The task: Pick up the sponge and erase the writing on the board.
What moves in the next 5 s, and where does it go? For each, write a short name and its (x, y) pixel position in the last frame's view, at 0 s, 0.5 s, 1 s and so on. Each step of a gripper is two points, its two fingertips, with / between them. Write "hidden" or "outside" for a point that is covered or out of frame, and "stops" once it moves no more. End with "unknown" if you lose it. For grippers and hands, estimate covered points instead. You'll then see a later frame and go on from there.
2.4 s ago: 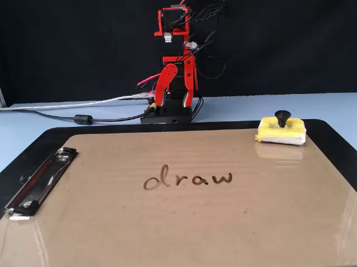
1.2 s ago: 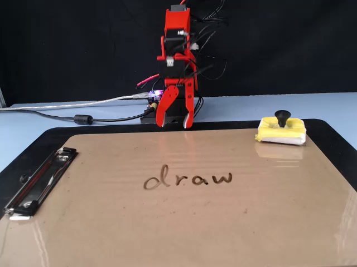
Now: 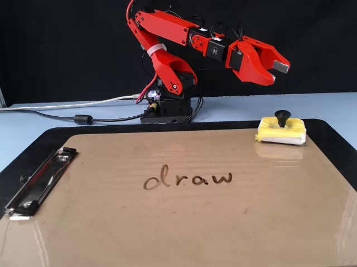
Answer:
yellow sponge with black knob: (282, 130) (282, 130) (282, 131) (282, 131) (281, 131) (282, 131) (282, 130) (281, 130) (277, 131) (230, 141) (202, 148)
red robot gripper: (273, 83)/(287, 71) (276, 98)/(289, 86) (278, 113)/(292, 100) (282, 126)/(295, 114) (287, 131)/(299, 120) (283, 133)/(296, 122) (288, 129)/(297, 120) (287, 130)/(293, 121) (281, 130)/(287, 123) (225, 138)/(240, 135) (194, 144)/(211, 143)

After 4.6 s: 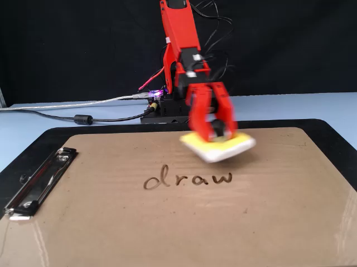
yellow sponge with black knob: (218, 144) (198, 149) (178, 154) (157, 159) (148, 175) (138, 191) (159, 152) (157, 167) (170, 179) (181, 177) (192, 175)
red robot gripper: (211, 140)/(229, 137) (190, 146)/(207, 144) (168, 151)/(185, 151) (147, 156)/(163, 159) (134, 174)/(149, 176) (122, 191)/(136, 194) (148, 152)/(158, 154) (146, 166)/(157, 167) (161, 181)/(172, 182) (173, 179)/(185, 179) (186, 177)/(198, 176)

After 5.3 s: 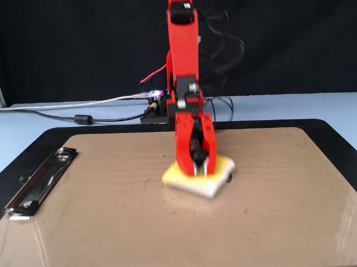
yellow sponge with black knob: (199, 174) (202, 169) (205, 164) (200, 167) (175, 183) (144, 196) (142, 197) (193, 177) (244, 157) (265, 142) (281, 130)
red robot gripper: (194, 175)/(206, 175) (197, 171)/(209, 170) (201, 167)/(213, 165) (195, 170)/(209, 168) (165, 186)/(179, 185) (130, 199)/(143, 201) (128, 199)/(141, 201) (188, 180)/(199, 180) (248, 161)/(258, 159) (275, 145)/(283, 140) (296, 132)/(302, 125)

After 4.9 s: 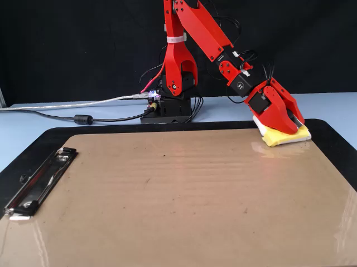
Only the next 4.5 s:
red robot gripper: (297, 132)/(302, 125) (295, 134)/(303, 125) (285, 128)/(300, 116) (243, 124)/(264, 113) (190, 120)/(214, 116) (177, 121)/(201, 118) (174, 122)/(199, 121) (173, 123)/(198, 121) (169, 123)/(193, 123) (162, 119)/(184, 122)

